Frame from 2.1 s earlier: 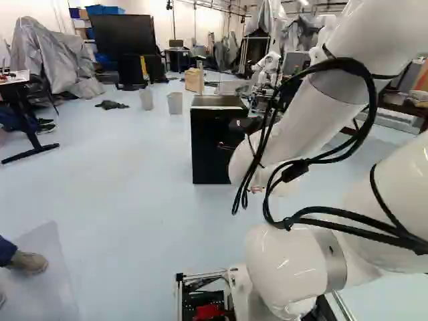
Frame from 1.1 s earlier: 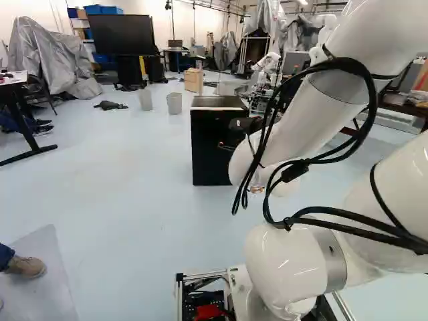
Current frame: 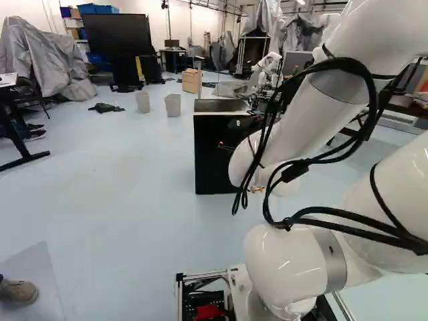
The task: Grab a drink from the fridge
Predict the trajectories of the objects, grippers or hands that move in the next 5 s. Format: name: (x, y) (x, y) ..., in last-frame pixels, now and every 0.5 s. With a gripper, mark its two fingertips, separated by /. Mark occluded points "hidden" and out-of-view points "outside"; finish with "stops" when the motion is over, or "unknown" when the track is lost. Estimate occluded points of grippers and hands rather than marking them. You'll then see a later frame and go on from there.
black mini fridge door: (223, 154) (225, 159) (228, 163) (233, 168) (240, 171) (247, 174) (253, 177) stops
robot's right gripper: (221, 144)/(250, 143) (221, 144)/(250, 143) (221, 144)/(250, 143) (221, 144)/(250, 143) (221, 144)/(250, 143) (221, 144)/(250, 143) (220, 144)/(249, 143) (221, 142)/(250, 142) (217, 139)/(246, 140) (212, 134)/(240, 136) (208, 131)/(236, 134)

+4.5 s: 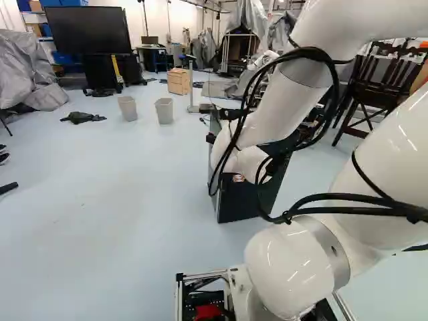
robot's right gripper: (212, 134)/(240, 136) (208, 131)/(236, 134) (208, 133)/(235, 138) (216, 137)/(243, 144) (219, 141)/(245, 148) (218, 139)/(243, 147) (217, 136)/(242, 144) (218, 134)/(242, 143) (220, 139)/(243, 149) stops

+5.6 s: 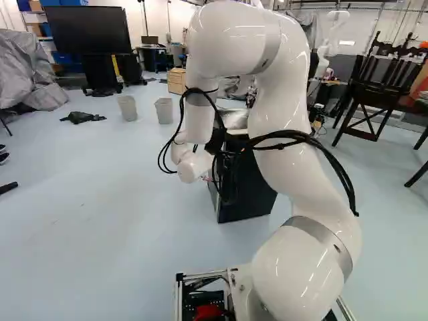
black mini fridge door: (253, 177) (253, 177) (253, 177) (253, 177) (254, 179) (256, 183) (260, 192) (264, 198) (266, 200) stops
robot's right gripper: (221, 140)/(243, 150) (222, 139)/(244, 149) (223, 138)/(246, 149) (225, 137)/(247, 148) (227, 138)/(249, 149) (232, 142)/(256, 153) (238, 148)/(264, 158) (244, 154)/(273, 164) (250, 159)/(280, 169) (255, 161)/(286, 171) (263, 162)/(294, 174)

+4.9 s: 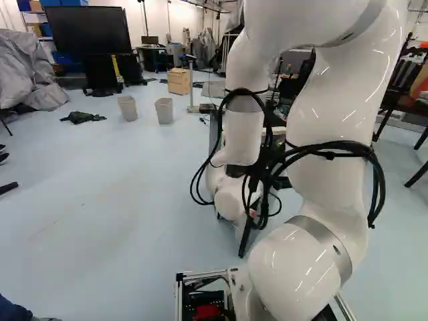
black mini fridge door: (266, 201) (271, 203) (275, 205) (276, 206) (277, 206) (279, 207) (281, 208) (284, 208) (288, 209) stops
robot's right gripper: (261, 162)/(292, 173) (271, 167)/(305, 180) (279, 172)/(315, 186) (283, 172)/(319, 187) (290, 172)/(327, 189) (295, 170)/(330, 189) (298, 167)/(330, 188) (306, 168)/(337, 191) (316, 169)/(344, 195) (325, 170)/(349, 198) (333, 169)/(353, 197)

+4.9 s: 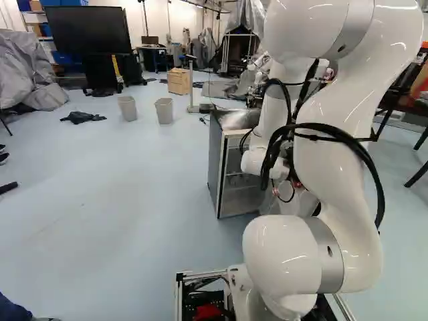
robot's right gripper: (331, 169)/(353, 197) (337, 169)/(356, 197) (332, 170)/(355, 198) (323, 163)/(351, 188) (312, 168)/(348, 191) (296, 164)/(332, 183) (292, 162)/(326, 183) (293, 163)/(320, 188) (287, 161)/(308, 185) (289, 159)/(304, 184) (293, 156)/(303, 181)

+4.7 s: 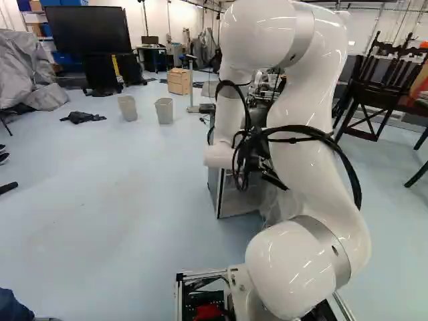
black mini fridge door: (292, 209) (292, 209) (293, 209) (294, 209) (298, 209) (304, 208) (311, 205) (316, 203) (319, 200) (322, 198) (323, 196)
robot's right gripper: (290, 158)/(304, 183) (294, 155)/(304, 181) (297, 156)/(304, 181) (300, 157)/(303, 181) (302, 157)/(303, 181) (307, 156)/(306, 180) (312, 156)/(310, 179) (317, 155)/(313, 178) (322, 155)/(317, 177) (328, 154)/(321, 177) (330, 155)/(323, 177)

